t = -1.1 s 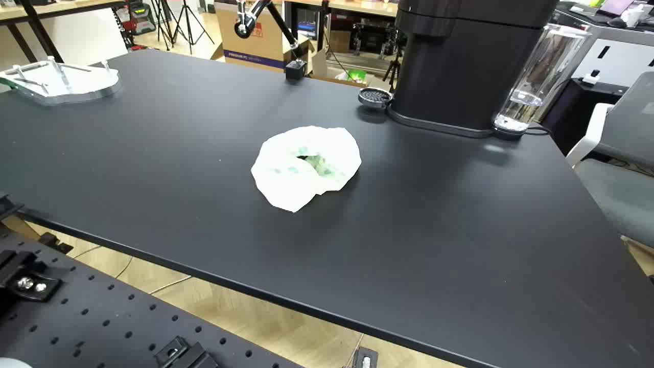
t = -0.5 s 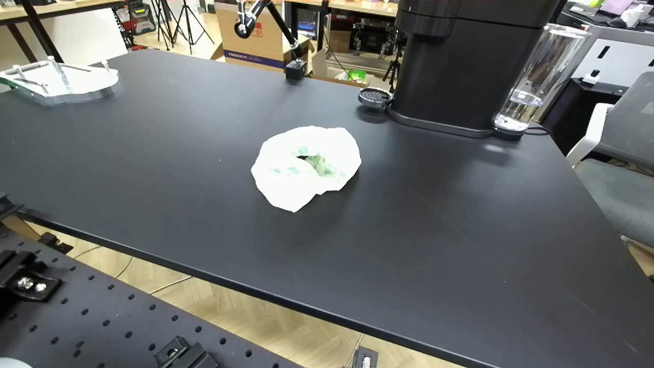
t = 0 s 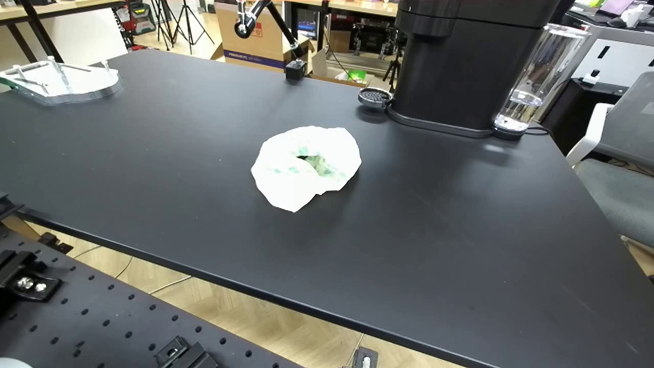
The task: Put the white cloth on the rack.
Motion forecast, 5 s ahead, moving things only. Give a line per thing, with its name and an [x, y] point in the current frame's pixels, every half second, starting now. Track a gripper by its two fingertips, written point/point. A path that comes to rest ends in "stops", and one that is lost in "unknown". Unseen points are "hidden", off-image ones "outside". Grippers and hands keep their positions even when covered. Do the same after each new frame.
white cloth with green print: [306, 167] [306, 167] [306, 167] [306, 167] [306, 167] [306, 167] [309, 160] [314, 130] [309, 46] [282, 11] [272, 15]
black two-finger gripper: outside outside [265, 77]/[331, 81] [260, 113]/[318, 117] [272, 127]/[314, 131] [283, 142]/[310, 146] [296, 131]/[310, 135] [308, 106]/[314, 108] outside outside outside

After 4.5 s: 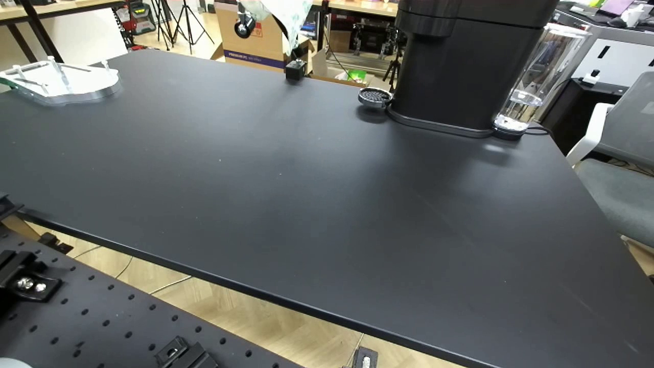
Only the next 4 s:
white cloth with green print: [283, 10] [273, 14] [262, 19] [255, 21] [255, 21] [255, 21] [253, 31] [250, 47] [250, 47]

